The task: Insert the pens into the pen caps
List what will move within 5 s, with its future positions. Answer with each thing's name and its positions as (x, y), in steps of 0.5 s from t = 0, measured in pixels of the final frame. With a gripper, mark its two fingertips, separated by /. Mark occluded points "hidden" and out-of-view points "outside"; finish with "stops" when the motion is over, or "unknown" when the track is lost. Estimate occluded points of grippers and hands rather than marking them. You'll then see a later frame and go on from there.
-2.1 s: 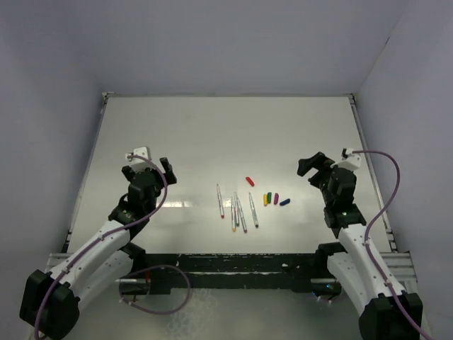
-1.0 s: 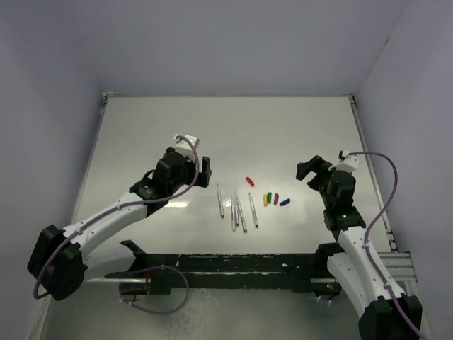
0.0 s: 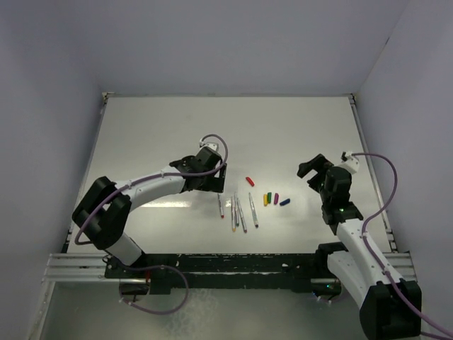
white pen with red end: (220, 201) (220, 201) (220, 201) (218, 201) (215, 201) (212, 199) (208, 195) (206, 192) (203, 192) (200, 192) (199, 193)
robot's left gripper: (198, 184)/(220, 188) (202, 188)/(222, 191) (208, 195)/(226, 199) (211, 198)/(222, 201) (214, 200)/(216, 201) (214, 201)/(214, 201) (208, 196)/(208, 196) (207, 192)/(207, 192) (203, 189)/(203, 189) (202, 188)/(202, 188) (199, 190)/(199, 190)
robot's right gripper: (302, 164)/(320, 177) (302, 161)/(320, 173) (302, 160)/(320, 172) (301, 161)/(319, 172) (301, 160)/(319, 171) (296, 163)/(315, 172) (273, 166)/(295, 169) (259, 167)/(280, 165) (248, 170)/(267, 167) (249, 170)/(259, 168) (244, 179)/(255, 175)

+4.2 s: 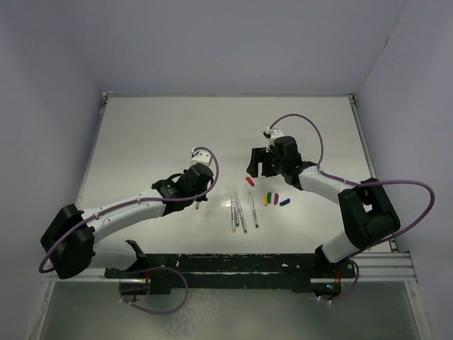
white pen with red end: (201, 192) (200, 192) (198, 193) (197, 193) (196, 193) hidden hidden hidden hidden (238, 174) (238, 174)
red pen cap: (250, 181) hidden hidden hidden hidden hidden (245, 167) (245, 158) (245, 150) (244, 144) (243, 146)
robot's left gripper: (202, 188)/(202, 188) (202, 188)/(202, 188) (198, 189)/(198, 189) (197, 190)/(197, 190) (196, 189)/(196, 189) (196, 189)/(196, 189) (205, 178)/(205, 178) (225, 174)/(225, 174) (236, 174)/(236, 174) stops
robot's right gripper: (248, 169)/(264, 167) (245, 174)/(256, 171) (245, 181)/(255, 177) (248, 180)/(254, 178) (247, 178)/(247, 178) (240, 175)/(240, 175) (245, 163)/(245, 163) (251, 150)/(251, 150) (252, 140)/(252, 140) (244, 144)/(244, 144) (242, 145)/(242, 145)

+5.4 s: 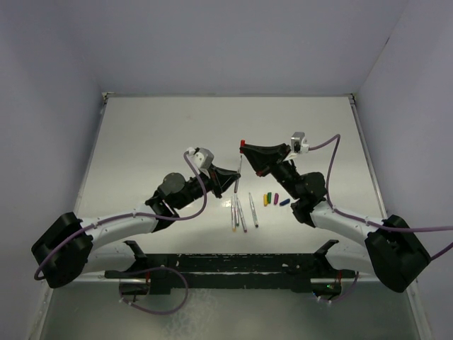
white pen with red end: (238, 174) (238, 172) (237, 171) (236, 169) (232, 164) (227, 159) (225, 159) (219, 153) (217, 150) (216, 150) (206, 159)
red pen cap: (242, 146) (242, 146) (240, 149) (238, 152) (233, 147) (228, 142) (226, 144) (220, 138) (217, 135) (216, 134) hidden
robot's left gripper: (240, 173)/(240, 173) (239, 172)/(239, 172) (239, 171)/(239, 171) (237, 168)/(237, 168) (234, 162)/(234, 162) (229, 156)/(229, 156) (227, 158)/(227, 158) (221, 151)/(221, 151) (218, 145)/(218, 145) (218, 149)/(218, 149) (206, 160)/(206, 160)
robot's right gripper: (242, 145)/(242, 145) (242, 145)/(242, 145) (241, 148)/(241, 148) (237, 152)/(237, 152) (232, 149)/(232, 149) (227, 145)/(227, 145) (225, 145)/(225, 145) (219, 139)/(219, 139) (215, 136)/(215, 136) (216, 138)/(219, 136) (228, 138)/(240, 131)

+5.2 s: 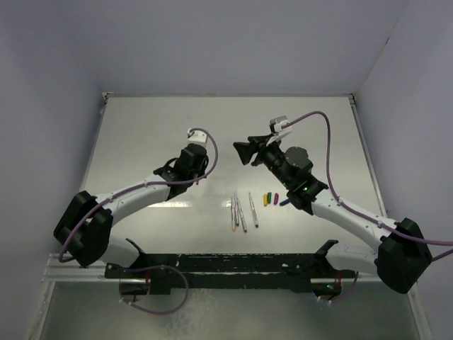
white pen with red end: (198, 167) (189, 180) (189, 177) (189, 175) stops
robot's left gripper: (200, 164)/(200, 164) (191, 177)/(191, 177) (188, 173)/(189, 173) (187, 171)/(191, 172) (191, 159)/(196, 160) (218, 191)/(223, 193) (226, 202)/(232, 205) (228, 203)/(234, 207) (229, 204)/(235, 208) (228, 205)/(233, 209) (223, 208)/(228, 212)
robot's right gripper: (235, 142)/(247, 137) (243, 143)/(255, 140) (243, 148)/(255, 145) (243, 149)/(257, 146) (251, 150)/(267, 149) (259, 158)/(274, 158) (262, 162)/(276, 163) (261, 162)/(274, 163) stops

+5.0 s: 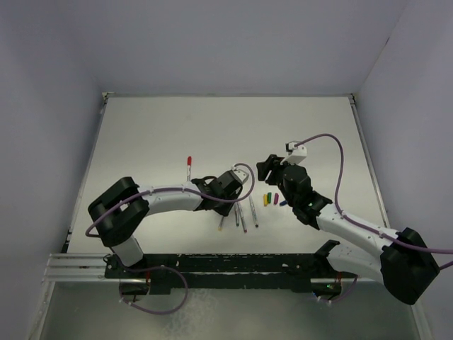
white pen with yellow end: (226, 213) (224, 213) (223, 213) (222, 213) (220, 208) (218, 202) (217, 196) stops
robot's left gripper: (223, 208)/(228, 211) (220, 213)/(224, 216) (221, 218)/(221, 218) (222, 216)/(222, 216) (216, 203)/(216, 203) (214, 198)/(214, 198) stops
robot's right gripper: (258, 163)/(271, 163) (258, 164)/(271, 164) (258, 165)/(271, 166) (262, 173)/(272, 174) (258, 187)/(266, 188) (257, 192)/(265, 192) (260, 194)/(268, 194) (261, 199)/(269, 199) (257, 198)/(264, 198) (260, 202)/(267, 202) (262, 200)/(262, 200)

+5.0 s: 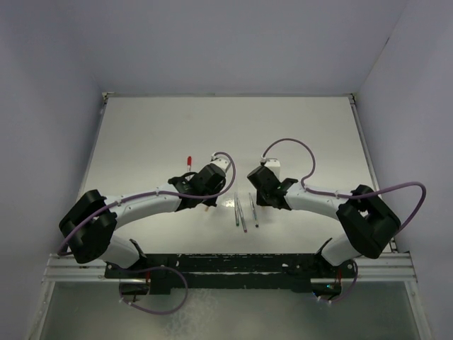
white pen with yellow end: (215, 194) (214, 192) (220, 177) (231, 171) (237, 170) (238, 169) (238, 168) (238, 167) (234, 167) (230, 162) (225, 160)
yellow pen cap: hidden hidden (258, 148) (254, 143) (249, 141) (246, 144) (244, 146) (242, 149) (237, 150) (230, 147) (226, 145)
robot's left gripper: (214, 196)/(214, 196) (213, 194)/(213, 194) (219, 181)/(219, 181) (232, 173)/(232, 173) (237, 173)/(237, 173) (238, 171)/(238, 171) (239, 171)/(239, 171) (238, 168)/(238, 168) (234, 167)/(234, 167) (230, 163)/(230, 163) (226, 159)/(226, 159)
robot's right gripper: (262, 200)/(262, 200) (263, 195)/(263, 195) (254, 155)/(254, 155) (254, 138)/(254, 138) (251, 136)/(251, 136) (248, 140)/(248, 140) (246, 142)/(246, 142) (242, 146)/(242, 146) (236, 148)/(236, 148) (227, 147)/(227, 147) (223, 145)/(223, 145)

